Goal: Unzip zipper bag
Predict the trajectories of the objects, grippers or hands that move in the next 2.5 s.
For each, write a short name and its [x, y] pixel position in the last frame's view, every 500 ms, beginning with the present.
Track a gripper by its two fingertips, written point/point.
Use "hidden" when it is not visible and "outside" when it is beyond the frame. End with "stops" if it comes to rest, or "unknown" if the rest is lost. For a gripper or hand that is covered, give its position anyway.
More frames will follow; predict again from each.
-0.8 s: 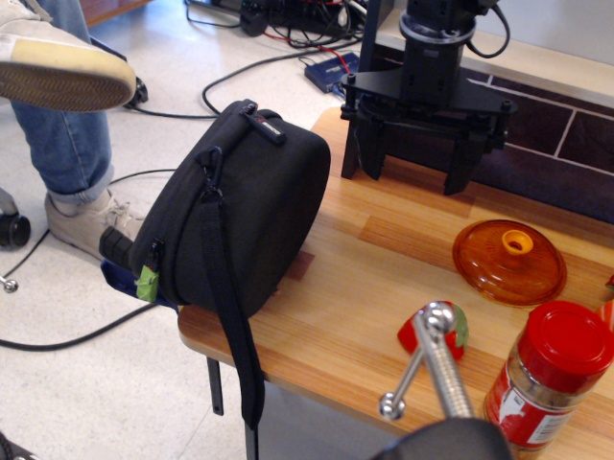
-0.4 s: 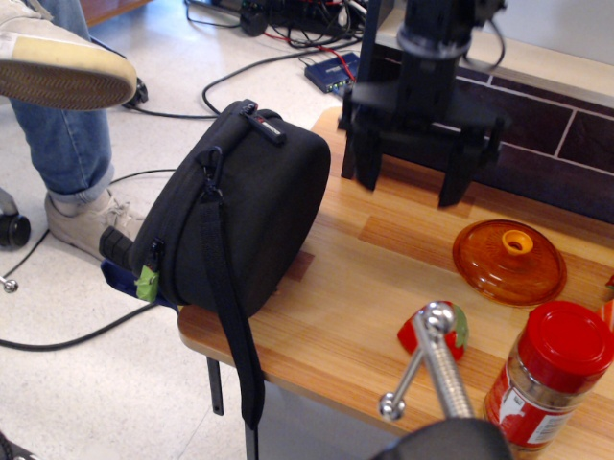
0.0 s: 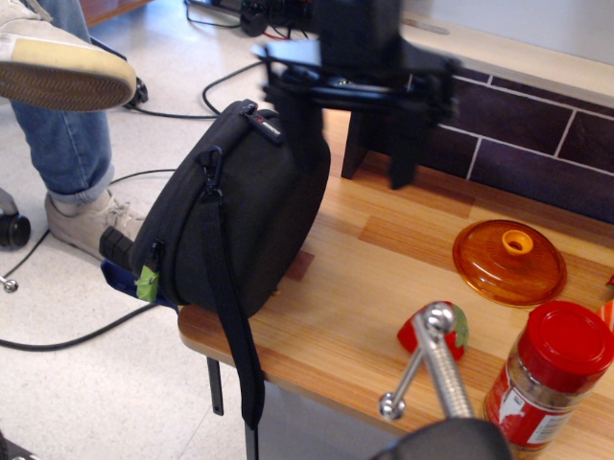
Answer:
black robot gripper: [309, 171]/[398, 187] [125, 218]/[208, 246] [81, 290]/[152, 328] [83, 297]/[148, 334] [110, 308]/[134, 323] [125, 308]/[140, 316]

